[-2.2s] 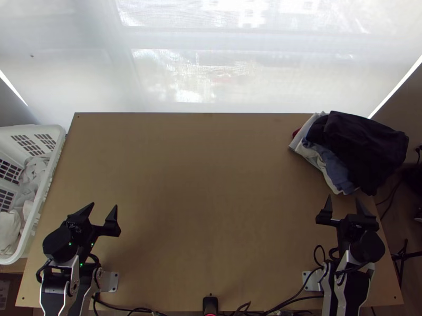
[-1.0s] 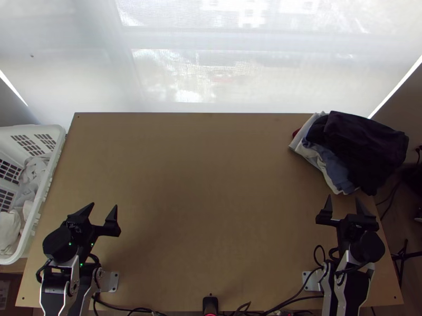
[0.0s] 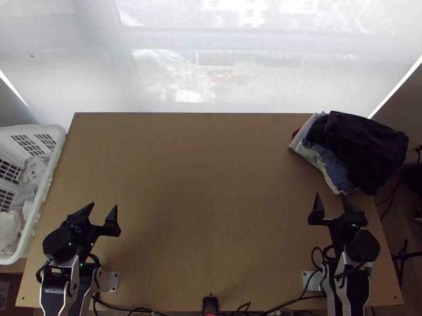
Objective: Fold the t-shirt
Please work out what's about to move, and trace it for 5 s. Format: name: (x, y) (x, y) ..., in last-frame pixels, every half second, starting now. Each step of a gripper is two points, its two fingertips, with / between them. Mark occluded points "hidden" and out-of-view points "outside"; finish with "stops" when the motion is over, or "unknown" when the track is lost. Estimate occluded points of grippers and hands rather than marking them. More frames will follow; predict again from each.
white printed t-shirt: (10, 229) (10, 229) (10, 229) (10, 229) (10, 229) (10, 229) (10, 229) (10, 229) (10, 228) (11, 217) (17, 186)
robot's left gripper: (95, 203)/(119, 207) (95, 203)/(119, 207) (95, 203)/(119, 207) (95, 202)/(120, 207) (53, 173)/(79, 165) outside/(21, 162) outside/(7, 193) outside/(16, 208) (4, 217)/(10, 213) outside outside
robot's right gripper: (315, 193)/(341, 194) (329, 181)/(362, 181) (350, 183)/(385, 189) (348, 207)/(383, 211) (337, 212)/(370, 212) (337, 213)/(369, 212) (338, 217)/(371, 217) (340, 225)/(373, 224) (342, 227)/(375, 227) (342, 228)/(375, 229) (340, 221)/(373, 217)

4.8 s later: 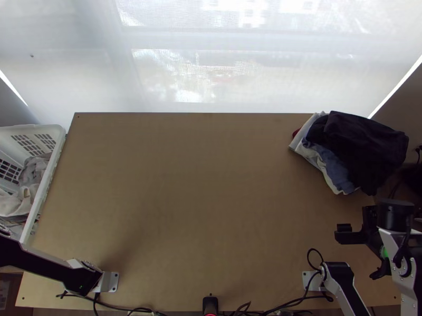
white printed t-shirt: (12, 205) (24, 157) (56, 149) (152, 186) (179, 205) stops
robot's left gripper: outside outside outside (197, 101)/(197, 101) (269, 197)/(283, 219) (185, 156)/(206, 180) (102, 169)/(128, 181) (87, 194)/(113, 202) (82, 205)/(108, 211) (109, 217)/(129, 229) (147, 229)/(158, 247)
robot's right gripper: (342, 225)/(376, 223) (335, 218)/(367, 212) (327, 222)/(358, 214) (329, 222)/(360, 215) (333, 221)/(364, 216) (319, 218)/(347, 207) (269, 226)/(286, 204) (234, 229)/(247, 208) (222, 224)/(232, 209) (227, 211)/(227, 211) (237, 192)/(237, 192)

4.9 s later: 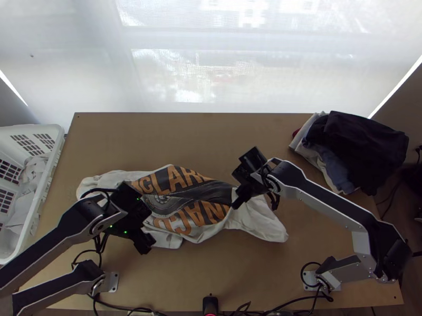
white printed t-shirt: (181, 205) (181, 205) (182, 204) (182, 203) (191, 188) (190, 166) (173, 137) (175, 128) (198, 124) (198, 137) (197, 150)
robot's left gripper: (141, 227)/(154, 244) (158, 235)/(166, 255) (165, 241)/(168, 248) (167, 236)/(167, 236) (153, 194)/(153, 194) (96, 131)/(96, 131) (6, 76)/(6, 76) outside outside outside (73, 119)/(73, 119)
robot's right gripper: (235, 194)/(235, 194) (243, 187)/(243, 187) (249, 186)/(249, 186) (254, 184)/(254, 184) (265, 161)/(265, 161) (291, 132)/(292, 132) (342, 105)/(342, 105) outside outside outside (329, 79)/(329, 79)

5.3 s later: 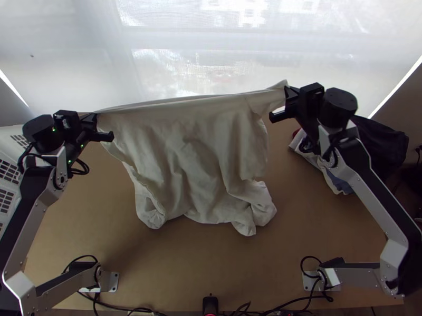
white printed t-shirt: (197, 158) (196, 162) (196, 168) (195, 169) (195, 169) (195, 169) (193, 169) (191, 169) (191, 169) (193, 169) (208, 173)
robot's left gripper: (93, 113)/(93, 113) (113, 109)/(113, 109) (114, 122)/(130, 123) (133, 172)/(149, 177) (149, 207)/(164, 215) (153, 214)/(156, 215) (134, 201)/(134, 201) (125, 198)/(126, 198) (125, 201)/(125, 201) (128, 202)/(128, 202) (133, 210)/(133, 210)
robot's right gripper: (287, 84)/(287, 84) (261, 92)/(261, 92) (244, 100)/(265, 93) (257, 106)/(281, 98) (271, 129)/(297, 119) (275, 147)/(300, 135) (258, 195)/(277, 178) (250, 244)/(260, 222) (245, 229)/(256, 211) (262, 211)/(263, 210) (299, 211)/(299, 211)

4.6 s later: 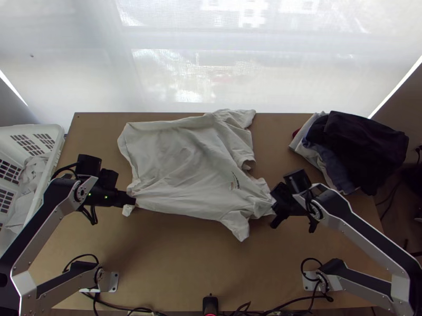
white printed t-shirt: (194, 169) (211, 174) (209, 171) (208, 167) (206, 167) (207, 177) stops
robot's left gripper: (129, 201)/(129, 201) (133, 211)/(133, 211) (135, 210)/(135, 210) (127, 202)/(128, 202) (117, 194)/(117, 194) (116, 210)/(116, 210) (128, 192)/(128, 192) (133, 190)/(145, 189) (129, 197)/(144, 199) (132, 200)/(147, 205) (140, 203)/(145, 205)
robot's right gripper: (270, 208)/(270, 207) (301, 215)/(302, 214) (299, 215)/(300, 215) (289, 191)/(290, 191) (289, 181)/(289, 180) (296, 198)/(297, 198) (290, 207)/(290, 207) (285, 201)/(285, 201) (285, 199)/(285, 199) stops

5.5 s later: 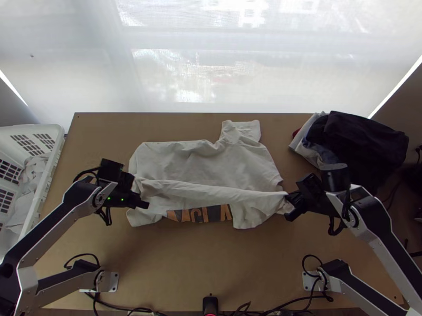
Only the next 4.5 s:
white printed t-shirt: (207, 180) (207, 176) (207, 167) (196, 151) (190, 152) (192, 180) (198, 192) (210, 186) (215, 183) (216, 184)
robot's left gripper: (139, 201)/(139, 201) (126, 188)/(126, 188) (105, 170)/(105, 170) (51, 120)/(51, 120) outside outside (25, 153)/(25, 153) (83, 142)/(83, 142) (113, 129)/(113, 129) (129, 133)/(129, 133)
robot's right gripper: (285, 196)/(285, 196) (287, 186)/(288, 185) (297, 171)/(297, 170) (335, 130)/(336, 129) (419, 87)/(420, 87) outside (371, 148)/(373, 148) (318, 130)/(319, 129) (298, 113)/(299, 113) (284, 119)/(284, 119)

